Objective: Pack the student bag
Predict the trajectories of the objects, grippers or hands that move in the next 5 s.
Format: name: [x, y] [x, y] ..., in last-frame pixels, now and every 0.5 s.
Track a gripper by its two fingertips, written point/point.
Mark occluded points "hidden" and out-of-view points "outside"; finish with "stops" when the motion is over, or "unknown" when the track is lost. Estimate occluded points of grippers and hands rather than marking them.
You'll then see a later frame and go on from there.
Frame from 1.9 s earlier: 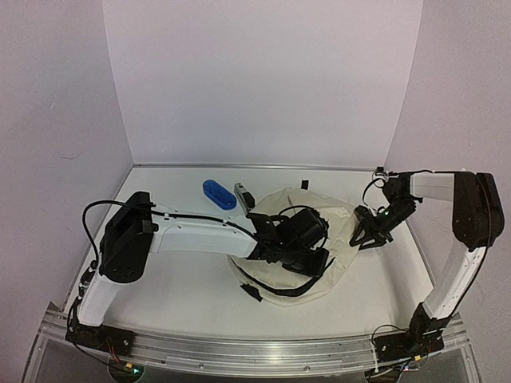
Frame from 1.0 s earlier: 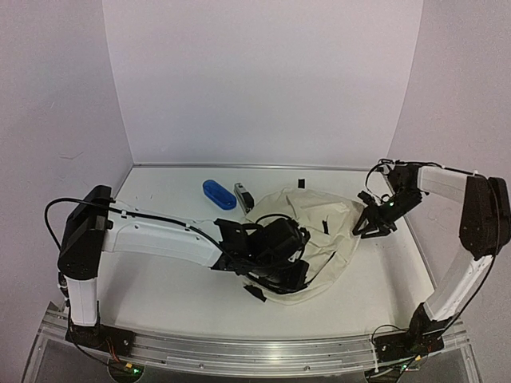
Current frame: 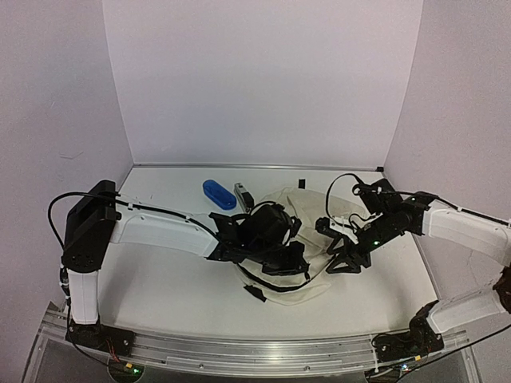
robot's left gripper: [306, 269]/[306, 269] [298, 274]/[298, 274] [288, 275]/[288, 275] [263, 272]/[263, 272] [272, 267]/[272, 267] [271, 265]/[271, 265] [263, 266]/[263, 266] [245, 254]/[245, 254] [238, 249]/[243, 247] [266, 296]/[283, 299] [274, 286]/[289, 293]
robot's right gripper: [328, 270]/[328, 252] [322, 277]/[322, 266] [329, 264]/[329, 263] [343, 262]/[343, 262] [320, 271]/[321, 251] [300, 283]/[300, 266] [306, 271]/[306, 270] [321, 272]/[321, 271] [331, 277]/[331, 260] [321, 284]/[321, 264] [319, 284]/[320, 264]

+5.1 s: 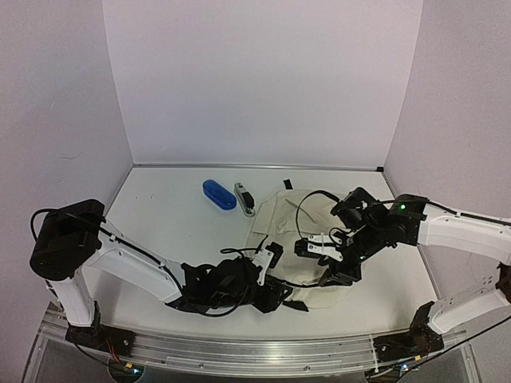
robot's left gripper: [278, 283]/[291, 291] [277, 288]/[287, 294] [281, 296]/[283, 297] [287, 292]/[292, 295] [285, 290]/[293, 294] [279, 292]/[292, 299] [282, 288]/[296, 293] [280, 285]/[289, 287] [272, 289]/[280, 291] [274, 291]/[286, 296] [271, 280]/[281, 285]

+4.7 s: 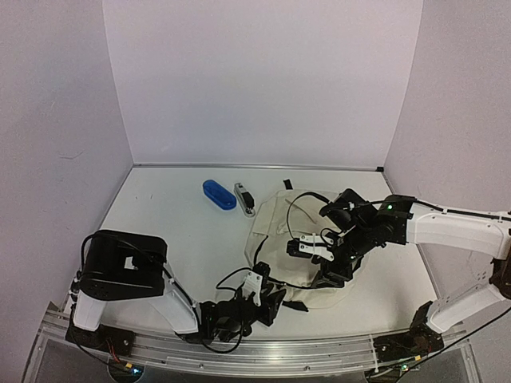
robot's left gripper: [272, 285]/[284, 291] [279, 280]/[287, 285] [283, 285]/[284, 286] [283, 288]/[283, 289] [277, 290]/[278, 290] [259, 276]/[260, 276] [244, 270]/[244, 270] [263, 279]/[264, 279] [280, 285]/[281, 286] [274, 279]/[275, 280] [259, 265]/[259, 265]
robot's right gripper: [312, 286]/[313, 263] [312, 286]/[313, 263] [312, 287]/[313, 263] [309, 292]/[309, 269] [310, 290]/[310, 279] [315, 277]/[315, 276] [323, 271]/[323, 270] [339, 269]/[341, 247] [312, 284]/[312, 262] [298, 273]/[298, 273] [302, 270]/[302, 269]

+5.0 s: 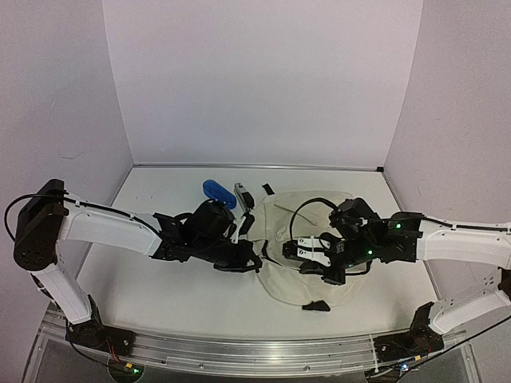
robot's left gripper: [259, 264]/[259, 264] [258, 268]/[259, 268] [252, 271]/[258, 273] [238, 287]/[249, 291] [259, 275]/[271, 274] [266, 275]/[271, 273] [268, 278]/[271, 276] [270, 278]/[276, 277] [271, 295]/[277, 295] [280, 287]/[285, 287] [272, 287]/[272, 287]
robot's right gripper: [302, 270]/[302, 269] [309, 270]/[309, 270] [317, 280]/[317, 280] [320, 283]/[320, 283] stops

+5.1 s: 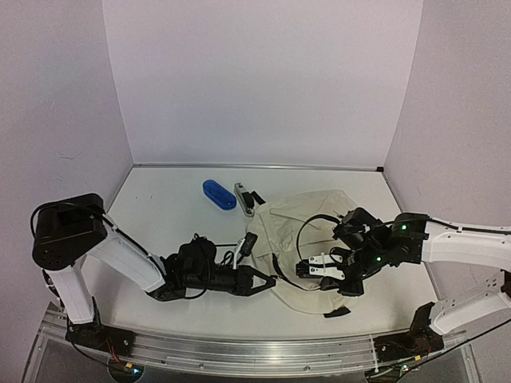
cream backpack: [309, 250] [311, 250] [314, 251] [315, 251] [316, 251] [315, 251] [313, 251] [309, 251] [306, 252] [300, 254] [298, 256]
robot's left gripper: [274, 282]/[275, 282] [291, 271]/[291, 271] [294, 281]/[294, 281] [277, 267]/[278, 267] [271, 265]/[272, 265] [266, 262]/[267, 262] [255, 254]/[255, 254] [237, 254]/[254, 250] [257, 275]/[272, 272] [229, 253]/[238, 249] [230, 264]/[254, 258]
robot's right gripper: [322, 286]/[322, 286] [317, 289]/[317, 270] [301, 284]/[302, 270] [302, 275]/[302, 275] [306, 274]/[306, 274] [308, 274]/[308, 274] [310, 277]/[310, 277] [320, 252]/[327, 230] [352, 268]/[359, 252] [317, 304]/[318, 284] [312, 225]/[323, 209]

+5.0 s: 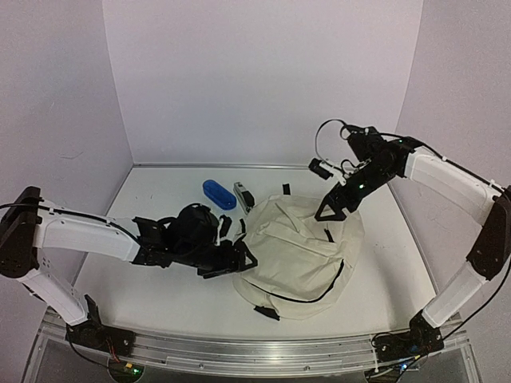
cream backpack: [298, 256] [298, 256] [292, 269] [286, 272] stops
robot's left gripper: [231, 268]/[256, 262] [243, 286]/[253, 282] [224, 262]/[226, 261] [214, 243]/[227, 238] [232, 253]/[252, 254] [255, 287]/[275, 298] [260, 292]/[279, 311] [268, 285]/[285, 307] [276, 277]/[287, 296] [280, 283]/[283, 290] [280, 279]/[280, 281]
robot's right gripper: [316, 219]/[328, 204] [328, 212]/[344, 204] [339, 262]/[349, 254] [340, 274]/[346, 263] [314, 263]/[318, 249] [301, 277]/[304, 267] [301, 286]/[302, 279] [300, 276]/[300, 276] [299, 271]/[299, 270] [298, 269]/[298, 269] [297, 248]/[297, 247]

